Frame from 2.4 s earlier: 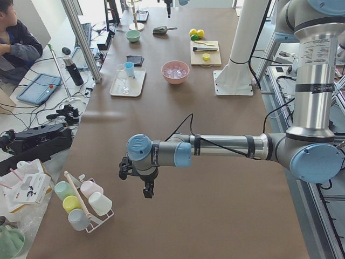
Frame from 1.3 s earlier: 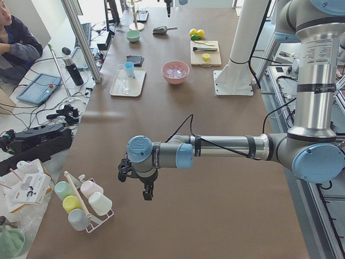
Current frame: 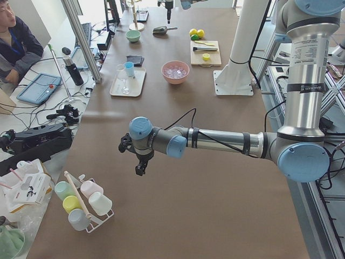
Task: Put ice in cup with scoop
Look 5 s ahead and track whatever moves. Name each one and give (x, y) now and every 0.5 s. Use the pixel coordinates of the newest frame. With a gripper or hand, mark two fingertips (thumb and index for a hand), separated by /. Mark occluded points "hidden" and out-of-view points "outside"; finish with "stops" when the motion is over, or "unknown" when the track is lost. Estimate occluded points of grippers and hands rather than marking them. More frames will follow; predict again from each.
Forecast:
metal scoop: (162, 30) (162, 30) (162, 30) (160, 27) (157, 24) (153, 19) (156, 22) (162, 29) (167, 34) (173, 34) (178, 36)
robot's left gripper: (143, 174)/(151, 158) (143, 154)/(153, 142) (147, 125)/(159, 116) (157, 107)/(169, 99) (166, 96)/(178, 91) (171, 90)/(183, 86) (169, 89)/(181, 86) (165, 88)/(177, 87) (165, 87)/(177, 86) (169, 85)/(181, 83) (172, 84)/(184, 82)
robot's right gripper: (170, 23)/(170, 18) (172, 30)/(173, 25) (172, 32)/(172, 28) (172, 32)/(172, 31) (169, 25)/(169, 24) (166, 18)/(165, 16) (163, 16)/(161, 15) (163, 24)/(161, 24) (172, 25)/(170, 24) (180, 23)/(177, 23) (176, 26)/(173, 27)

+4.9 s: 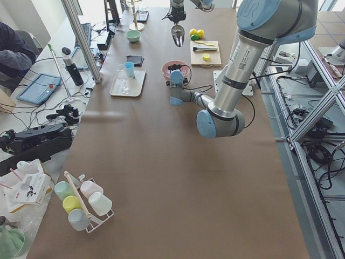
metal scoop: (178, 35) (177, 42) (176, 48) (175, 55) (174, 58) (173, 60) stops
robot's right gripper: (177, 25)/(174, 26) (174, 31)/(171, 32) (175, 37)/(172, 38) (175, 39)/(172, 40) (173, 43)/(171, 43) (172, 46)/(170, 46) (173, 49)/(170, 50) (173, 51)/(171, 51) (174, 50)/(172, 50) (174, 55)/(172, 54) (177, 57)/(174, 56)

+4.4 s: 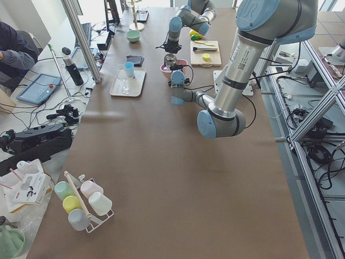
metal scoop: (170, 61) (172, 61) (174, 60) (175, 58) (175, 56) (176, 54) (170, 51) (163, 49) (157, 46) (149, 46) (142, 47)
robot's left gripper: (173, 85)/(185, 83) (173, 85)/(185, 83) (173, 85)/(185, 84) (174, 86)/(185, 84) (172, 85)/(184, 83) (170, 87)/(182, 83) (166, 92)/(178, 87) (155, 110)/(167, 104) (148, 126)/(159, 118) (149, 143)/(159, 131) (153, 168)/(162, 152)
robot's right gripper: (174, 53)/(171, 53) (176, 57)/(174, 56) (178, 55)/(175, 54) (178, 56)/(175, 55) (180, 53)/(178, 52) (181, 52)/(179, 51) (180, 51)/(178, 50) (176, 45)/(174, 44) (170, 44)/(168, 43) (163, 44)/(162, 43) (156, 42)/(155, 40)

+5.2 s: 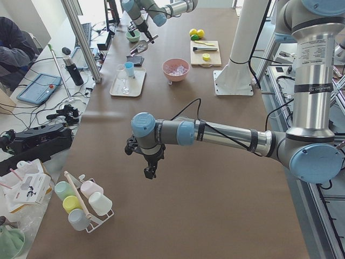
metal scoop: (140, 47) (139, 50) (138, 51) (138, 51) (138, 51) (137, 45) (137, 33) (146, 26) (154, 19) (159, 21) (162, 24)
person's hand: outside outside outside outside outside outside (11, 47)/(15, 51) (19, 51)/(23, 55) (28, 54)/(32, 59) (30, 55)/(34, 60) (30, 55)/(34, 60)
robot's left gripper: (154, 180)/(161, 162) (156, 196)/(161, 176) (156, 201)/(159, 180) (156, 202)/(158, 182) (156, 203)/(158, 182) (156, 203)/(158, 182) (156, 202)/(158, 182) (155, 203)/(157, 182) stops
robot's right gripper: (154, 43)/(153, 41) (152, 43)/(151, 42) (152, 42)/(151, 41) (152, 42)/(150, 41) (151, 42)/(150, 40) (150, 39)/(148, 38) (150, 26)/(149, 24) (159, 17)/(158, 16) (172, 18)/(171, 16) (175, 24)/(176, 22) (177, 27)/(177, 26)

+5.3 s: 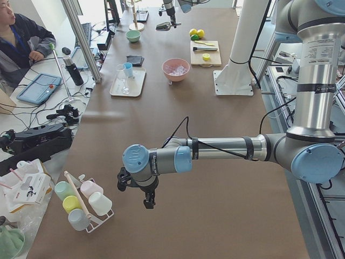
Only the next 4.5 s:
robot's right gripper: (177, 28)/(177, 27) (177, 30)/(177, 28) (176, 32)/(177, 30) (175, 33)/(176, 29) (173, 32)/(174, 27) (166, 18)/(167, 14) outside outside stops

